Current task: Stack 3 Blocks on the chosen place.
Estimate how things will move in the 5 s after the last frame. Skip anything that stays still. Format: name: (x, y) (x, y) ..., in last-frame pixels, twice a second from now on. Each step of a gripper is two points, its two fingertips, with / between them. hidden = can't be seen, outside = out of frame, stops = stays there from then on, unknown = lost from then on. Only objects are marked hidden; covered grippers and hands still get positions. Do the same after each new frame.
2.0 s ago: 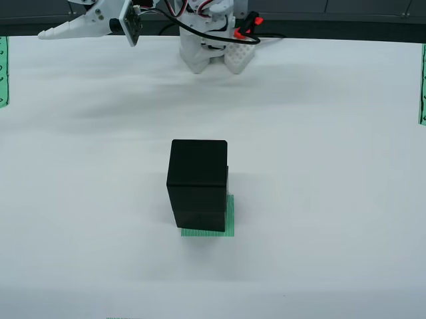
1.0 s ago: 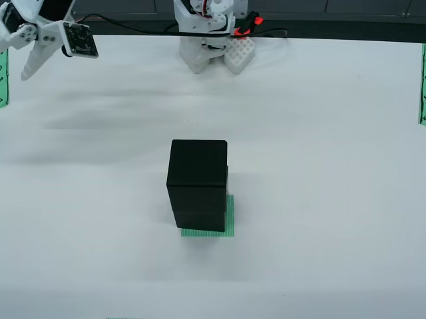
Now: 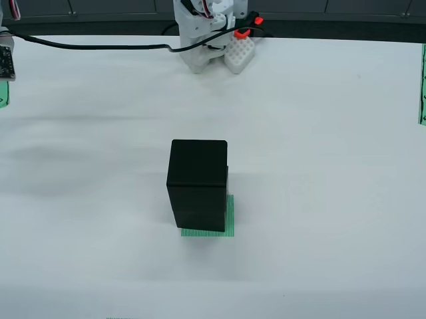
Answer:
black cube block: hidden hidden hidden hidden hidden hidden hidden hidden (1, 175) (5, 186) (7, 193)
gripper: outside outside outside outside (20, 120)/(9, 122) outside outside (10, 122)/outside (54, 140)/(6, 176) (14, 139)/outside outside

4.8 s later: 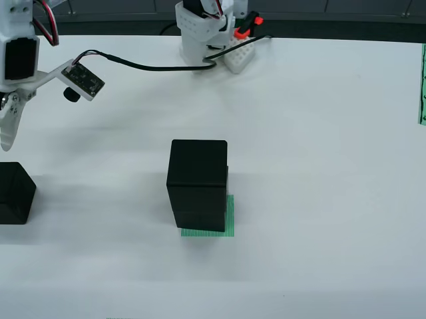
black cube block: (7, 193) (7, 193) (7, 193) (5, 191) (5, 189) (3, 157) (32, 95) (97, 105) (163, 114) (177, 121) (179, 126)
gripper: (2, 154)/outside outside (13, 180)/outside (11, 181)/outside (18, 175)/(2, 204) (12, 145)/outside (29, 91)/(34, 98) (108, 77)/(154, 79) (144, 119)/(195, 123) (148, 121)/(201, 126) (152, 128)/(203, 135)

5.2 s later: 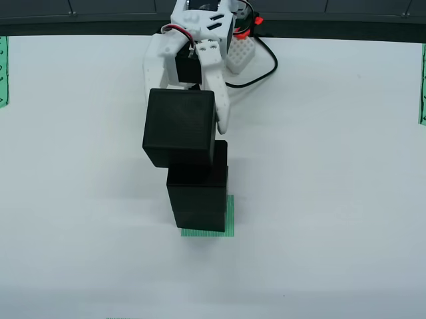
black cube block: (180, 128) (184, 131) (188, 133) stops
gripper: (153, 129)/(203, 136) (152, 133)/(202, 140) (161, 133)/(212, 139) (160, 129)/(225, 137) (150, 96)/(223, 105) outside outside (218, 107)/(218, 107) (210, 131)/(210, 131) (210, 131)/(210, 131) (207, 131)/(207, 131)

